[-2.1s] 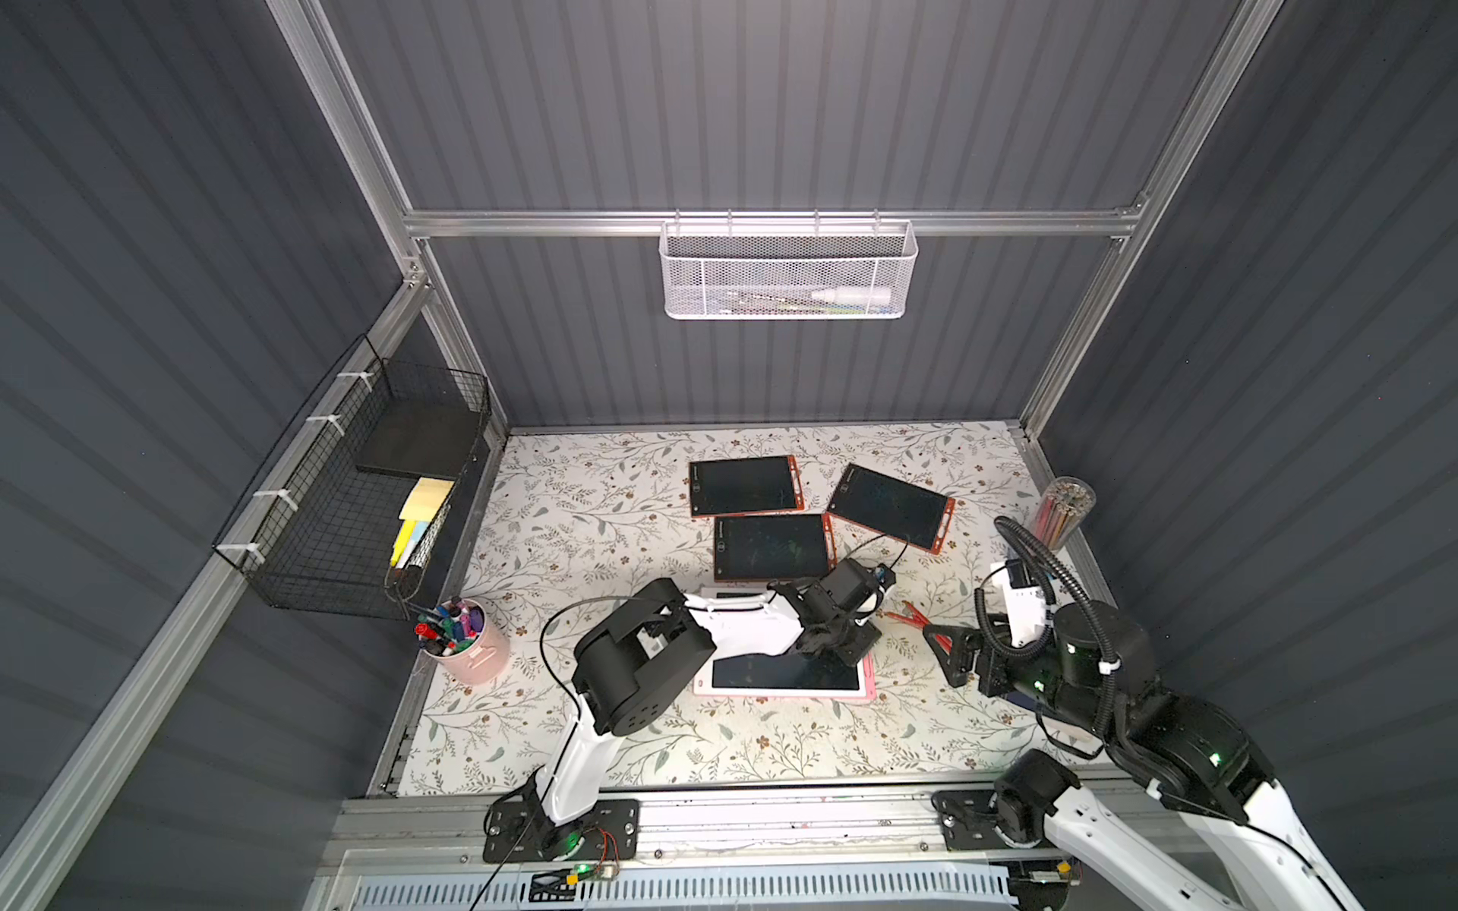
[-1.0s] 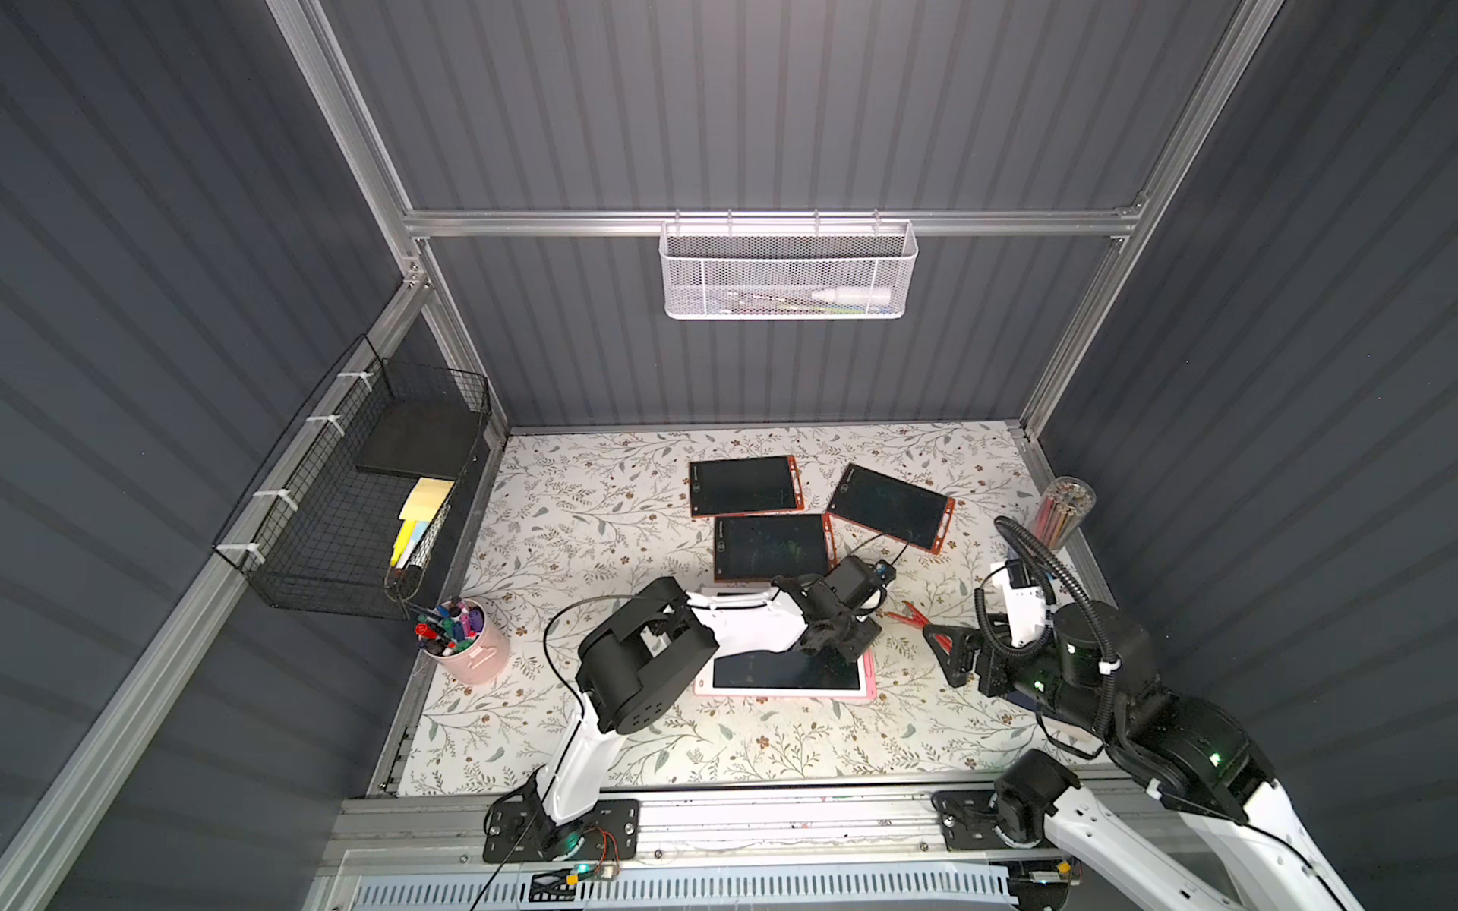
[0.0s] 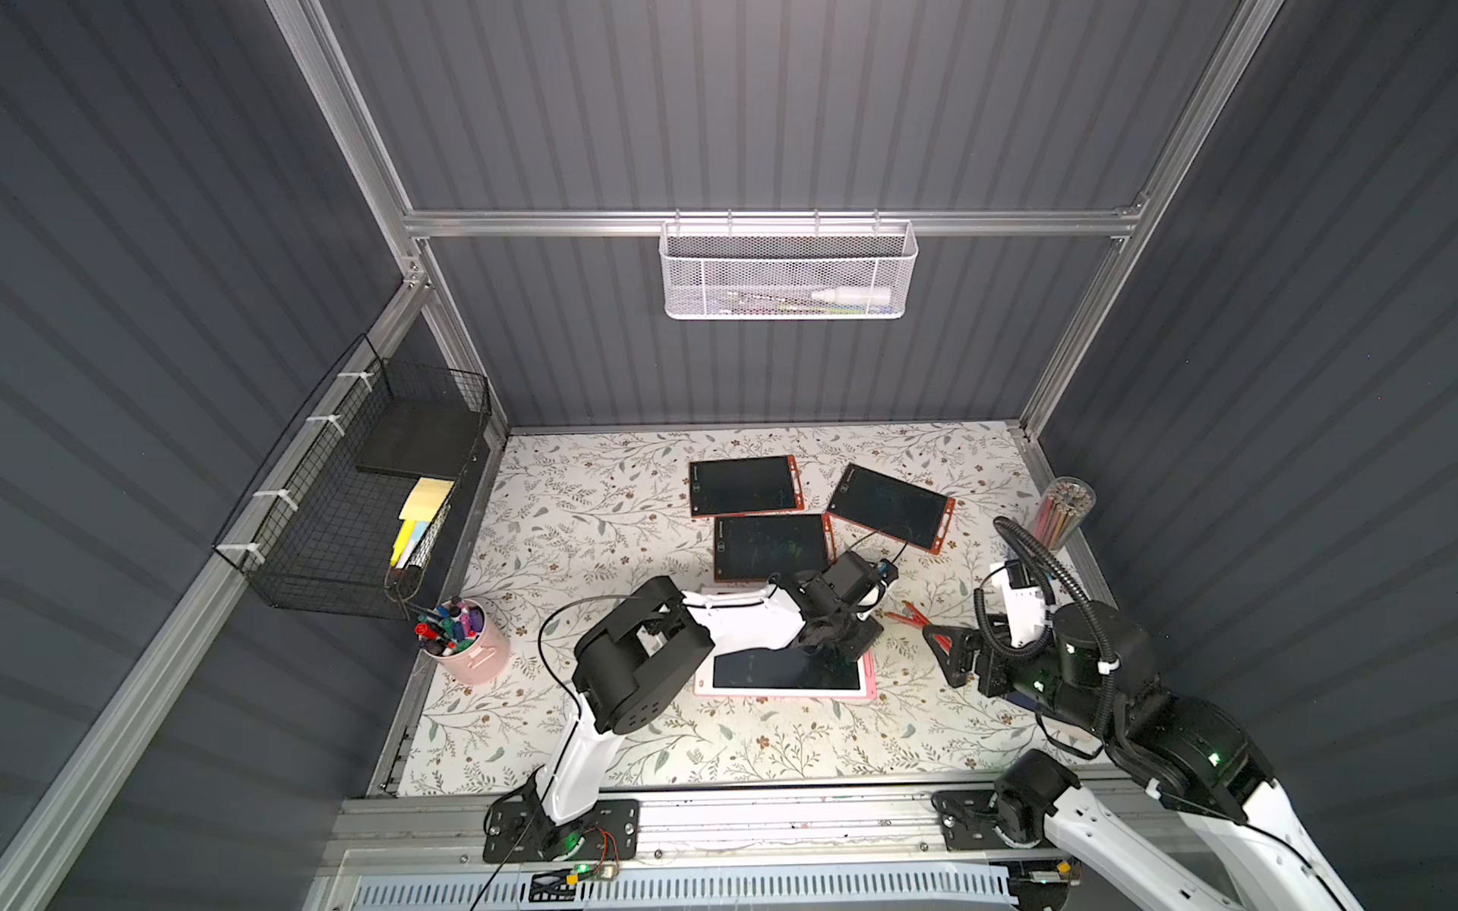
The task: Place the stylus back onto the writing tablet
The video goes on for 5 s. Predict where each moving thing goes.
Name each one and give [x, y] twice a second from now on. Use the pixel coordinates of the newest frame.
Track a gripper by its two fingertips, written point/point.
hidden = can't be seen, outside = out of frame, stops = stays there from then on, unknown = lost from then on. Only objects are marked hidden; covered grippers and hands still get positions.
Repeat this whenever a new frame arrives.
left gripper: [879, 631]/[857, 658] [879, 631]/[857, 658] [879, 631]/[857, 658] [881, 631]/[858, 658] [884, 630]/[861, 657] [875, 604]/[855, 630] [857, 592]/[835, 619] [840, 610]/[811, 639] [840, 632]/[804, 660] stops
right gripper: [925, 631]/[950, 681] [925, 631]/[950, 681] [925, 631]/[950, 681] [925, 631]/[950, 681] [925, 631]/[950, 681] [926, 622]/[950, 674] [917, 615]/[933, 662] [898, 615]/[901, 652] [872, 618]/[875, 646] [859, 618]/[863, 643] [859, 616]/[863, 641]

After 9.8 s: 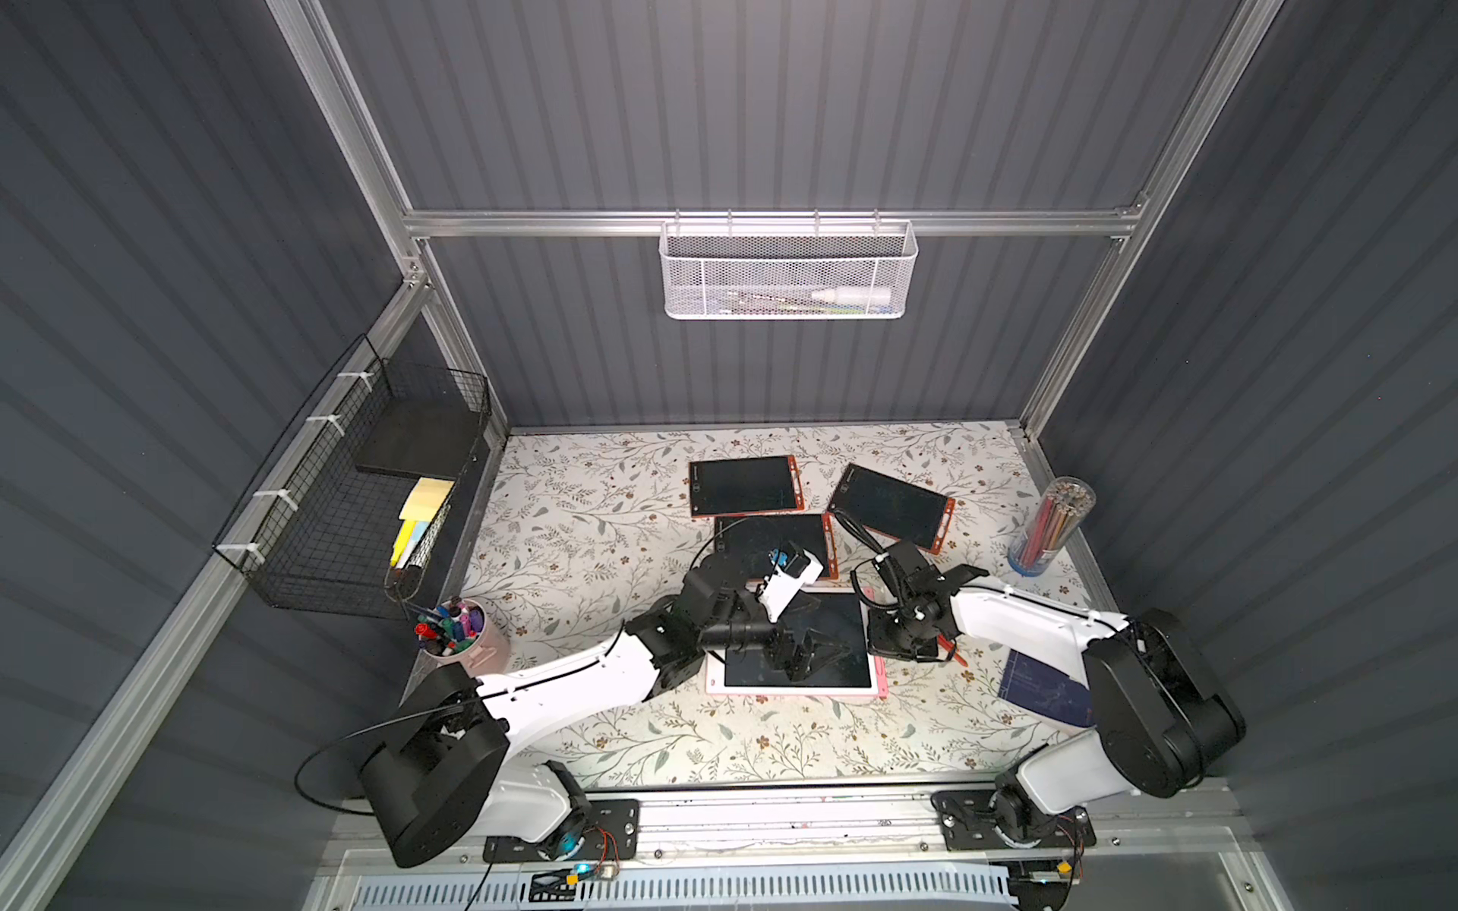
right gripper: [870, 629]/[872, 656] [879, 637]/[882, 664] [881, 656]/[883, 684] [873, 655]/[875, 682] [870, 650]/[872, 677] [871, 639]/[874, 666] [872, 616]/[875, 643] [865, 612]/[870, 638] stops

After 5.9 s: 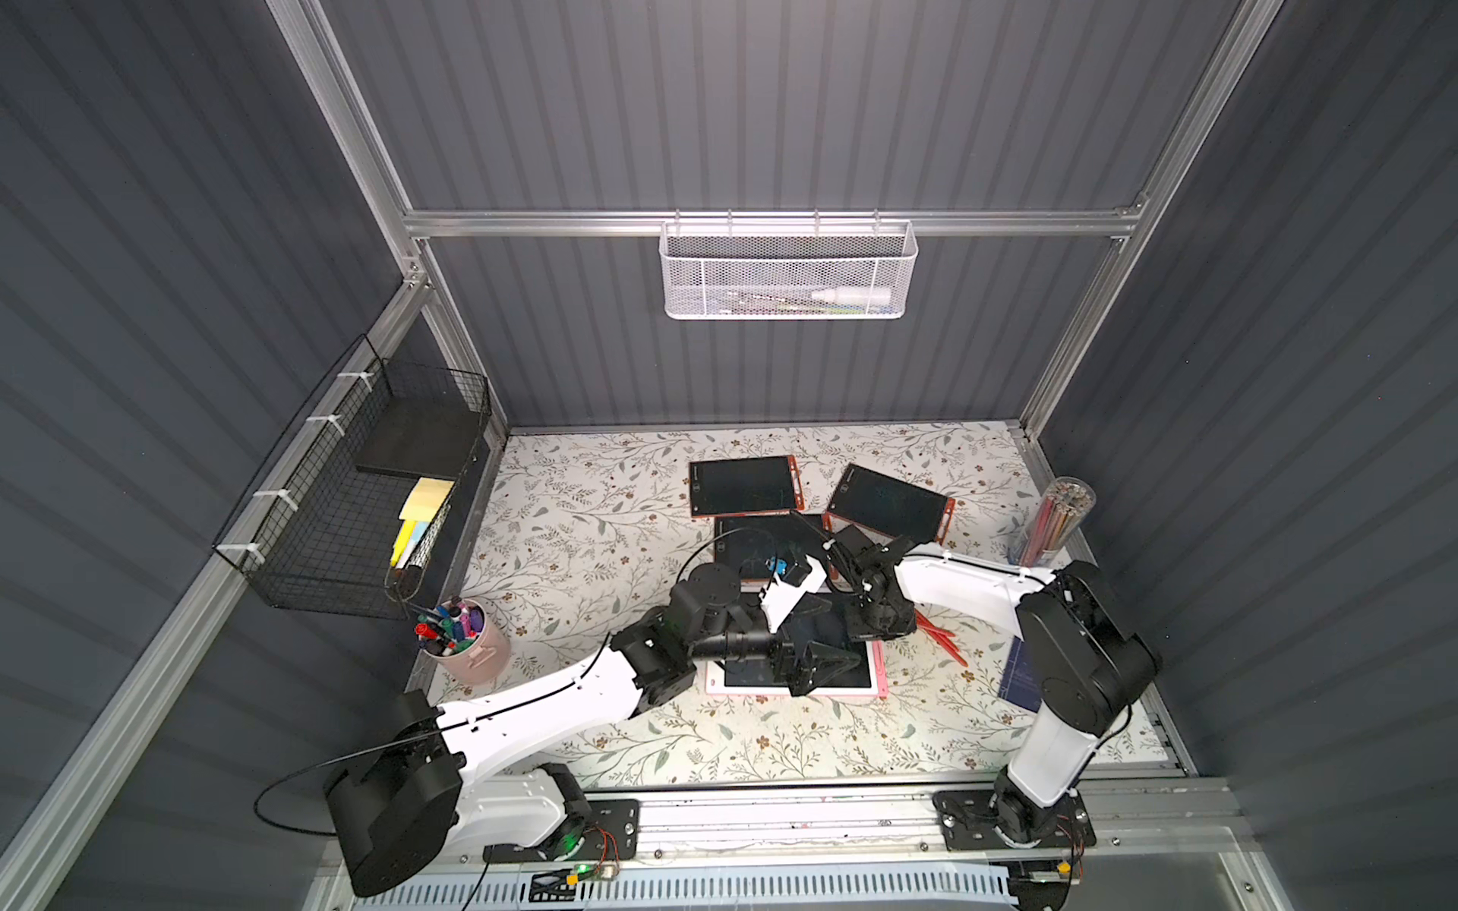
left gripper: [857, 658]/[806, 690] [855, 654]/[805, 686] [854, 654]/[804, 686] [854, 654]/[804, 686] [854, 654]/[804, 686] [854, 654]/[804, 686] [854, 654]/[804, 686] [851, 652]/[806, 684] [852, 679]/[812, 711] [852, 700]/[821, 733] [863, 703]/[845, 738]
right gripper: [850, 617]/[857, 640] [850, 606]/[857, 627] [853, 605]/[860, 628] [854, 600]/[861, 623] [857, 588]/[863, 608] stops

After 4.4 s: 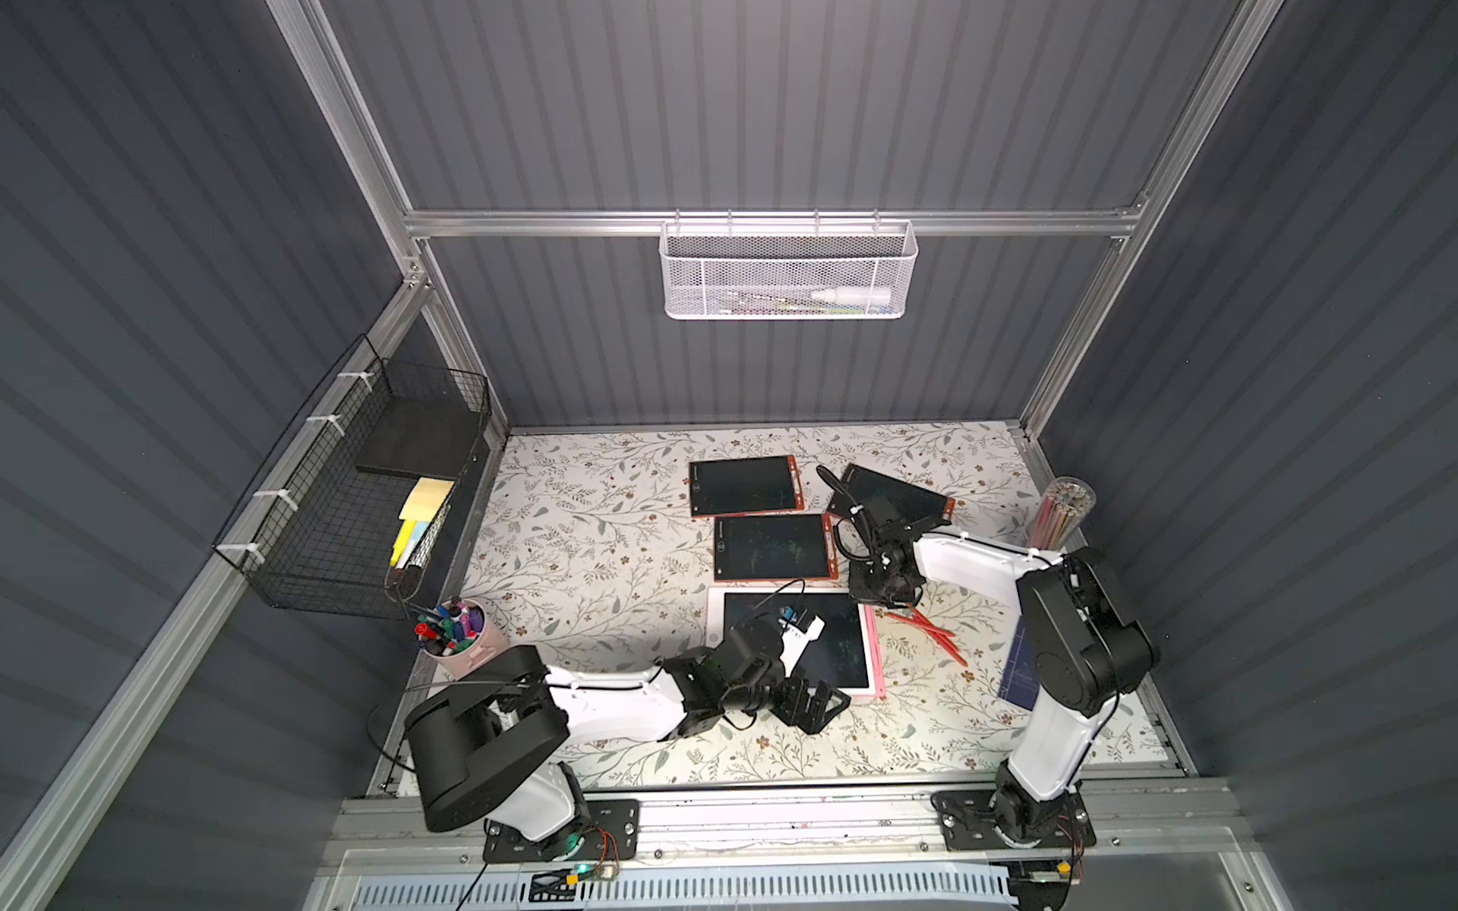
left gripper: [850, 699]/[816, 731] [861, 704]/[843, 740] [872, 701]/[854, 731] stops

